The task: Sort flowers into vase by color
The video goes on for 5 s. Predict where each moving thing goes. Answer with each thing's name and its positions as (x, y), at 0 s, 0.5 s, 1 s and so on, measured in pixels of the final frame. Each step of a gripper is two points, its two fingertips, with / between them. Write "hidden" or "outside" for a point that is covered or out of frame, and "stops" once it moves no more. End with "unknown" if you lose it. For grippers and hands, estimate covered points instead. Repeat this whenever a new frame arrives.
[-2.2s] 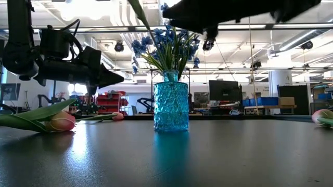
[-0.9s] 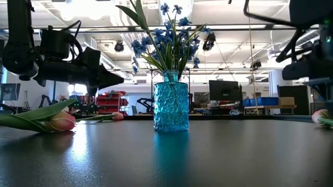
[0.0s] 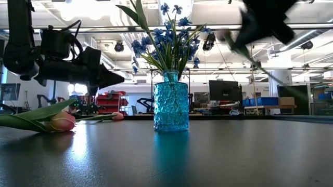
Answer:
pink tulip: (251, 58) (201, 34) (188, 36) (176, 37) (172, 39) (170, 42) (163, 41) stops
left gripper: (124, 80)/(124, 79) (124, 80)/(124, 79) (124, 80)/(124, 79) (124, 80)/(124, 79) (124, 80)/(124, 79) (124, 80)/(124, 79) (124, 80)/(124, 79) (117, 87)/(118, 86) (100, 106)/(103, 104) (95, 113)/(98, 112) (93, 118)/(95, 117)
right gripper: (233, 49)/(236, 48) outside outside outside outside outside outside (169, 17)/(177, 21) (204, 34)/(209, 37) (215, 39)/(220, 42) (218, 42)/(223, 45)

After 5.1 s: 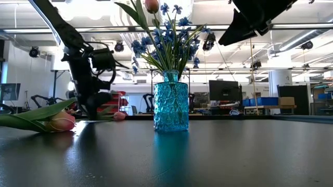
blue glass vase: (171, 103) (171, 103) (171, 103) (171, 103) (171, 103) (172, 103) (172, 103) (184, 103) (195, 103) stops
pink tulip: (148, 30) (148, 30) (148, 30) (148, 30) (147, 30) (146, 31) (145, 31) (157, 29) (169, 28) stops
pink tulip: (162, 42) (162, 42) (162, 42) (162, 42) (162, 41) (163, 41) (164, 41) (175, 40) (186, 39) stops
pink tulip: (102, 116) (98, 63) (96, 21) (100, 16) hidden hidden hidden hidden hidden hidden hidden
left gripper: (92, 119)/(94, 118) (98, 60)/(99, 58) (98, 17)/(98, 15) outside outside outside (142, 3)/(139, 1) outside outside outside outside
right gripper: (219, 42)/(224, 45) (221, 60)/(224, 63) (219, 73)/(221, 76) (216, 70)/(218, 72) (215, 68)/(217, 71) (215, 68)/(217, 71) (215, 68)/(217, 71) (212, 46)/(214, 48) (209, 24)/(211, 25) outside outside

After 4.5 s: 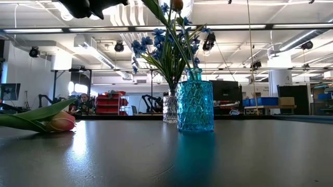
pink tulip: hidden hidden hidden hidden (201, 25) (200, 33) (200, 35) (198, 37) (199, 39) stops
left gripper: outside outside outside outside outside (114, 29)/(111, 23) (107, 48)/(105, 42) (101, 62)/(99, 55) (68, 81)/(69, 82) (33, 100)/(37, 108) (20, 117)/(26, 119)
right gripper: outside outside outside outside outside outside outside (196, 2)/(198, 4) (204, 2)/(207, 6) (215, 3)/(219, 10) (218, 8)/(222, 14)

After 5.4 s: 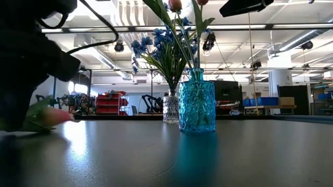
pink tulip: (34, 118) (63, 72) (87, 37) (122, 20) (155, 16) (172, 18) (181, 18) (192, 20) (192, 27) (189, 32) (186, 34)
left gripper: (10, 131)/(18, 128) (68, 73)/(71, 70) (95, 1)/(97, 0) outside outside outside outside outside outside outside outside
right gripper: (219, 10)/(223, 16) (221, 14)/(225, 19) (216, 6)/(218, 8) outside outside outside outside outside outside outside outside

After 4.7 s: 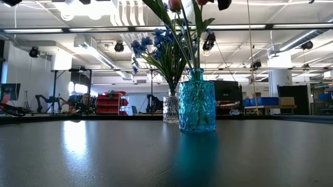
left gripper: outside outside (105, 10)/(102, 5) (109, 28)/(108, 24) (109, 43)/(109, 41) (102, 52)/(101, 50) (96, 53)/(96, 52) (94, 56)/(94, 55) (92, 60)/(92, 58) (93, 64)/(92, 62) (93, 68)/(93, 66)
right gripper: outside outside (207, 10)/(209, 15) (225, 36)/(227, 40) (241, 55)/(243, 57) (251, 57)/(253, 59) (255, 55)/(257, 57) (255, 54)/(256, 56) stops

